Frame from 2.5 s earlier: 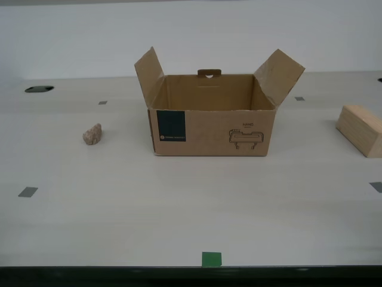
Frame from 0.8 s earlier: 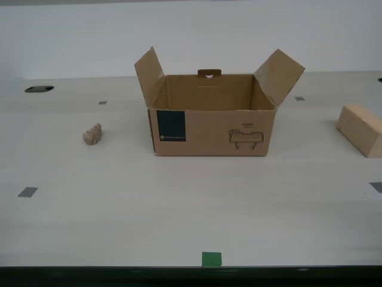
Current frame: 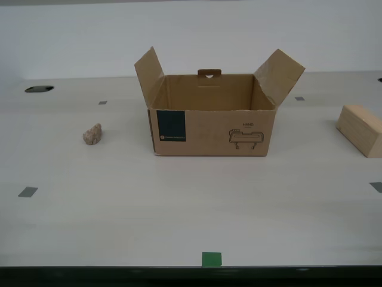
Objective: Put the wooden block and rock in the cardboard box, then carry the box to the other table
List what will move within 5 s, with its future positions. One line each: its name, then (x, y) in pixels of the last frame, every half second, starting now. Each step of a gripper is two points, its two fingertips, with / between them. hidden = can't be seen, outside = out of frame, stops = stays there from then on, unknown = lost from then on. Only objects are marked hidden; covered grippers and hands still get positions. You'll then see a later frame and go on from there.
left gripper: outside outside outside outside outside outside outside (18, 26)/(59, 14) (22, 28)/(62, 16) (24, 39)/(65, 30) (26, 53)/(67, 47)

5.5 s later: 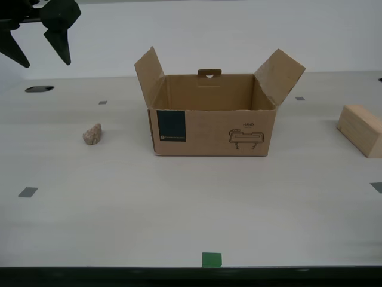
left gripper: (27, 66)/(69, 64) (32, 70)/(72, 67) (56, 94)/(91, 93) (61, 103)/(96, 103) (63, 108)/(98, 108) (63, 108)/(98, 108) (63, 108)/(97, 108) (63, 110)/(98, 110) (68, 119)/(102, 119) (76, 129)/(108, 130) (77, 131)/(109, 132)
right gripper: outside outside outside (378, 67)/(381, 69) (370, 87)/(381, 88) (356, 106)/(381, 107) (348, 127)/(381, 127) (344, 132)/(381, 132) stops

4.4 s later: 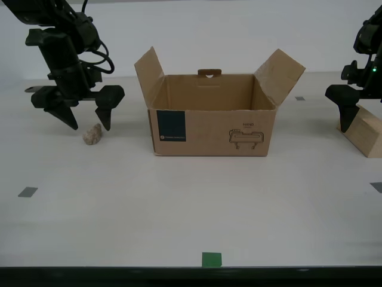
left gripper: (76, 129)/(108, 130) (77, 130)/(109, 132) (78, 132)/(110, 133) (79, 134)/(110, 135) (80, 133)/(111, 135) (79, 134)/(110, 135) (78, 138)/(109, 139) (77, 140)/(109, 141) (78, 139)/(107, 140) (80, 138)/(101, 140) (82, 135)/(98, 138)
right gripper: (343, 132)/(380, 132) (343, 132)/(379, 131) (342, 132)/(379, 131) (341, 132)/(378, 131) (342, 139)/(379, 139) (341, 140)/(379, 139) (341, 140)/(379, 139) (342, 140)/(378, 139) (345, 139)/(375, 138) (348, 139)/(374, 136) (349, 139)/(372, 135)

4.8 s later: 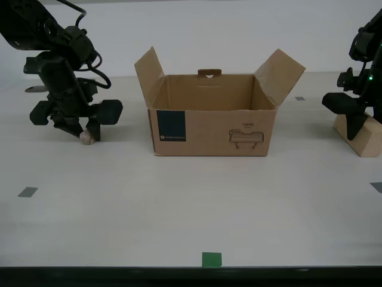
small brown rock: (89, 135) (90, 130) (92, 125) (95, 109) (101, 74) (105, 39) (112, 19) (134, 7) (165, 10) (190, 11) (196, 20)
wooden block: (359, 131) (357, 130) (356, 129) (353, 110) (349, 61) (339, 28) (320, 28) (302, 9) (282, 2) (265, 0) (255, 2)
left gripper: (82, 137)/(98, 140) (83, 131)/(99, 134) (85, 126)/(101, 129) (88, 110)/(104, 114) (94, 74)/(109, 78) (99, 38)/(114, 43) (105, 17)/(121, 22) (128, 6)/(144, 9) (160, 8)/(175, 13) (183, 11)/(198, 16) (188, 23)/(203, 27)
right gripper: (350, 139)/(372, 136) (348, 138)/(371, 135) (346, 137)/(369, 133) (342, 118)/(366, 114) (337, 68)/(361, 63) (327, 36)/(351, 30) (310, 36)/(333, 29) (292, 16)/(315, 8) (271, 5)/(294, 2) outside outside

